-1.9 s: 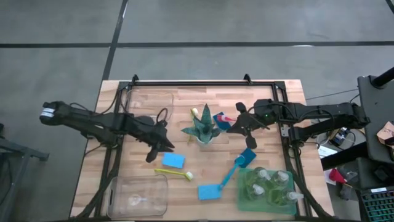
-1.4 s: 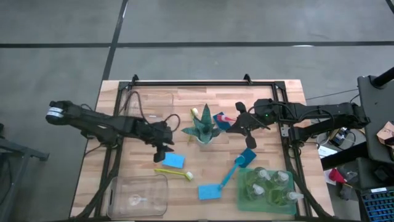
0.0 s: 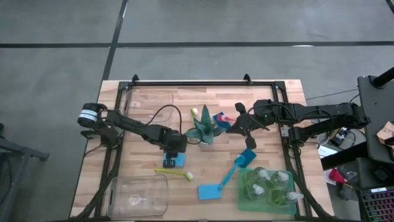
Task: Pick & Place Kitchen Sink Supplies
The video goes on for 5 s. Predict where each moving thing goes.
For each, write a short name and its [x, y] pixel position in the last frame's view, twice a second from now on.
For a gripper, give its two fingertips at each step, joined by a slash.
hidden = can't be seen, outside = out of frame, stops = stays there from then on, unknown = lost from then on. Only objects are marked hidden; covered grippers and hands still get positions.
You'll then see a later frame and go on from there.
light blue sponge: [174, 160] [168, 142] [162, 124] [160, 117] [161, 117] [161, 117] hidden hidden hidden hidden [161, 117]
robot's left gripper: [176, 154]/[176, 155] [174, 151]/[174, 151] [162, 125]/[162, 125] [155, 102]/[155, 102] [157, 103]/[157, 103] [160, 110]/[160, 110] [161, 105]/[162, 110] [174, 118]/[174, 123] [188, 155]/[186, 162] [198, 166]/[198, 173] [203, 180]/[202, 186]

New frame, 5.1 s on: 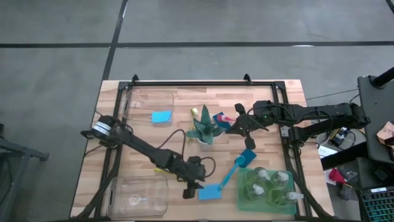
light blue sponge: [209, 192] [209, 192] [209, 192] [205, 191] [186, 167] [164, 122] [153, 102] [160, 110] [153, 107] stops
robot's left gripper: [203, 181]/[202, 187] [203, 185]/[202, 191] [202, 184]/[202, 189] [200, 186]/[200, 186] [183, 168]/[183, 168] [156, 114]/[156, 114] [147, 100]/[147, 100] [152, 103]/[152, 103] [153, 98]/[155, 104] [166, 100]/[167, 106] [167, 110]/[164, 118]
robot's right gripper: [225, 133]/[225, 133] [226, 134]/[226, 133] [225, 134]/[225, 133] [225, 134]/[225, 133] [226, 134]/[225, 134] [226, 134]/[226, 134] [226, 134]/[226, 134] [226, 134]/[226, 134] [226, 134]/[226, 134] [227, 134]/[227, 134] [228, 153]/[226, 151]

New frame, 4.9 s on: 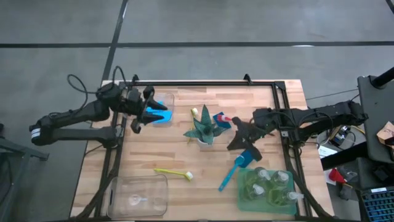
blue sponge with dark scouring side: [246, 158] [246, 158] [246, 158] [246, 158] [246, 158] [246, 158] hidden hidden [232, 162] stops
blue dish brush: [231, 173] [231, 173] [231, 173] [231, 173] [231, 173] [227, 170] [219, 167] [210, 162] [202, 146] [200, 145] [197, 151]
robot's left gripper: [167, 108]/[164, 116] [168, 119]/[164, 126] [165, 122]/[161, 131] [165, 122]/[160, 130] [165, 122]/[160, 130] [165, 122]/[160, 130] [167, 125]/[163, 132] [170, 139]/[166, 145] [175, 141]/[175, 147] [183, 148]/[183, 155] [183, 152]/[183, 153]
robot's right gripper: [228, 149]/[227, 148] [224, 163]/[220, 154] [224, 171]/[219, 164] [228, 177]/[223, 170] [231, 179]/[227, 172] [227, 176]/[226, 175] [216, 177]/[214, 175] [209, 166]/[207, 164] [199, 147]/[199, 145] [198, 145]/[198, 142] [198, 149]/[198, 146]

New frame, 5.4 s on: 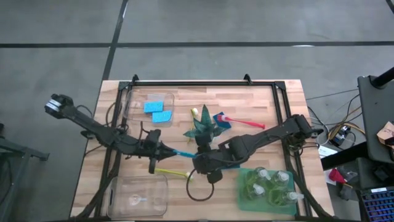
blue dish brush: [194, 156] [171, 173] [151, 185] [153, 183] [152, 182] [149, 192] [147, 197] stops
robot's left gripper: [177, 152]/[177, 152] [159, 157]/[159, 157] [138, 168]/[137, 168] [140, 167]/[140, 168] [142, 172]/[142, 175] [143, 175]/[142, 179] [163, 162]/[161, 169] [170, 162]/[167, 170] [172, 164]/[169, 172] stops
robot's right gripper: [198, 162]/[196, 155] [201, 165]/[199, 158] [202, 166]/[199, 158] [202, 165]/[200, 159] [202, 165]/[200, 159] [202, 165]/[200, 159] [212, 167]/[210, 163] [219, 168]/[218, 163] [222, 169]/[221, 161] [222, 170]/[221, 164] [220, 166]/[220, 166]

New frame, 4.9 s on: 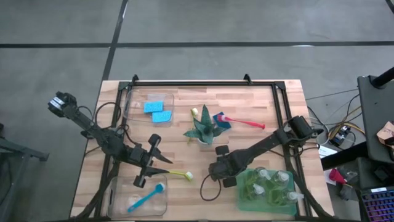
blue sponge with dark scouring side: hidden hidden hidden [195, 174] [194, 173] [192, 171] [190, 167] [188, 162] [170, 128] [153, 108] [150, 105]
robot's left gripper: [172, 164]/[170, 172] [173, 165]/[171, 173] [178, 165]/[176, 172] [185, 168]/[183, 174] [184, 170]/[182, 177] [186, 171]/[185, 177] [185, 173]/[185, 174] [182, 163]/[182, 164] [162, 131]/[162, 132] [147, 110]/[147, 111] [147, 103]/[148, 103]
robot's right gripper: [220, 167]/[220, 165] [215, 169]/[215, 169] [203, 178]/[202, 177] [194, 180]/[194, 180] [196, 179]/[196, 179] [191, 177]/[191, 177] [191, 177]/[191, 176] [201, 178]/[198, 171] [205, 178]/[202, 171] stops

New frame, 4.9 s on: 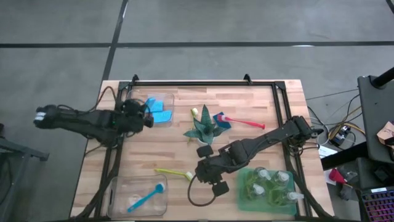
robot's left gripper: [145, 104]/[146, 104] [152, 102]/[153, 102] [148, 103]/[152, 105] [140, 100]/[147, 102] [164, 108]/[166, 113] [167, 116]/[168, 123] [172, 122]/[172, 131] [176, 127]/[175, 138] [178, 132]/[177, 143] stops
robot's right gripper: [203, 178]/[201, 173] [202, 178]/[201, 174] [205, 177]/[203, 173] [210, 175]/[209, 171] [216, 159]/[215, 157] [219, 176]/[218, 172] [225, 158]/[224, 153] [231, 137]/[232, 125] [237, 123]/[239, 112] [239, 121]/[241, 111] [240, 122]/[242, 113]

